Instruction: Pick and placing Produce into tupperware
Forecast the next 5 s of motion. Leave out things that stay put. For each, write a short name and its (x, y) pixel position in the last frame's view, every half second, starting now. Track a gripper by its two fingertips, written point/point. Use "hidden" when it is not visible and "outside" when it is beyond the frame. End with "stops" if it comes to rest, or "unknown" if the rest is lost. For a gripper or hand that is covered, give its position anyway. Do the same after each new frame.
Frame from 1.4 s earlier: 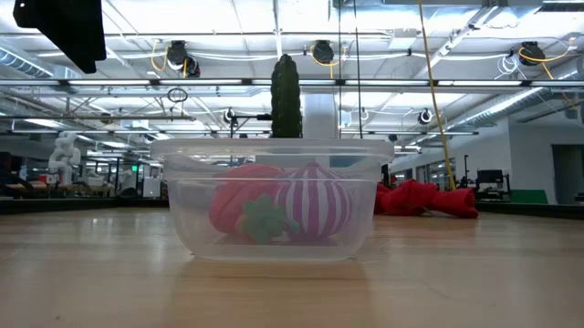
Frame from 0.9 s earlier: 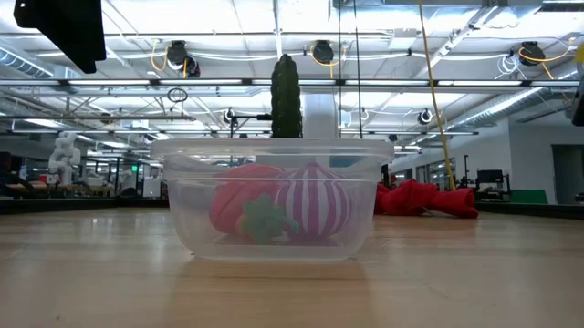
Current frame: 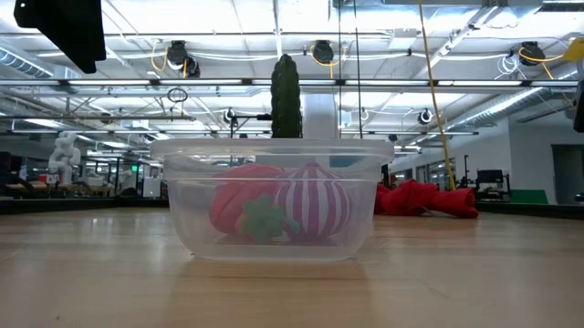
purple toy grapes: hidden hidden hidden hidden hidden hidden hidden hidden (428, 25) (289, 60) (289, 95)
robot's left gripper: (93, 72)/(102, 60) (93, 72)/(102, 60) (93, 72)/(102, 60) (93, 72)/(102, 60) (93, 72)/(102, 60) (93, 72)/(102, 60) (93, 72)/(102, 60) (93, 72)/(102, 60) (98, 70)/(107, 56) (96, 67)/(103, 51) (83, 66)/(89, 48)
robot's right gripper: outside outside outside outside outside outside outside outside/(582, 97) outside/(396, 5) (288, 41)/(263, 51) (288, 78)/(260, 88)

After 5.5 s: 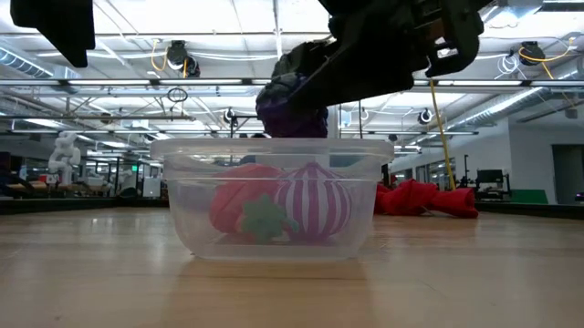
purple toy grapes: (292, 116) (297, 128) (302, 141) (307, 154) (314, 157) (318, 159) stops
robot's left gripper: (83, 66)/(89, 48) (90, 61)/(97, 40) (91, 61)/(95, 41) stops
robot's right gripper: (290, 103)/(266, 110) (290, 122)/(264, 126) (296, 132)/(268, 131) (300, 137)/(267, 132) (284, 63)/(250, 67) outside outside outside outside outside outside

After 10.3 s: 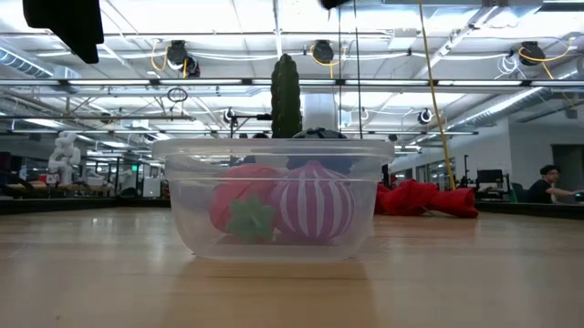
pink toy peach: hidden hidden (251, 59) (256, 103) (262, 97) (253, 171) (251, 221) stops
robot's left gripper: (95, 62)/(99, 43) (96, 62)/(97, 43) (97, 62)/(98, 43) (98, 62)/(97, 43) (98, 62)/(97, 43) (98, 62)/(98, 43) (98, 62)/(98, 43) (98, 54)/(98, 33) outside outside outside
robot's right gripper: outside outside (238, 75)/(222, 88) (252, 112)/(236, 120) (258, 106)/(239, 116) (263, 104)/(236, 117) (268, 22)/(234, 49) outside/(404, 10) outside outside outside

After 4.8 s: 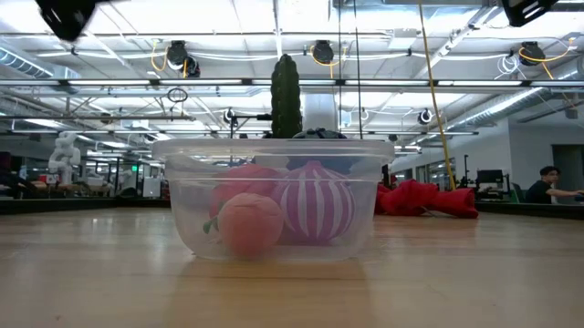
robot's left gripper: outside (183, 27)/outside (148, 13)/outside (142, 23)/outside (164, 42)/(150, 23) (168, 42)/(156, 26) (156, 59)/(144, 43) (150, 65)/(134, 49) (149, 74)/(133, 59) (151, 70)/(137, 54) (151, 70)/(136, 55)
robot's right gripper: outside outside outside outside outside/(469, 10) outside/(470, 11) (492, 0)/(475, 17) (485, 7)/(470, 24) (485, 12)/(468, 29) (470, 41)/(457, 55) (452, 58)/(445, 70)

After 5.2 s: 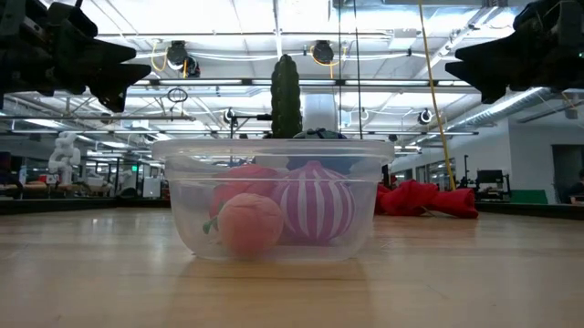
robot's right gripper: (454, 56)/(446, 68) (455, 55)/(446, 68) (457, 50)/(447, 64) (457, 52)/(447, 65) (456, 61)/(446, 73) (453, 74)/(445, 84) stops

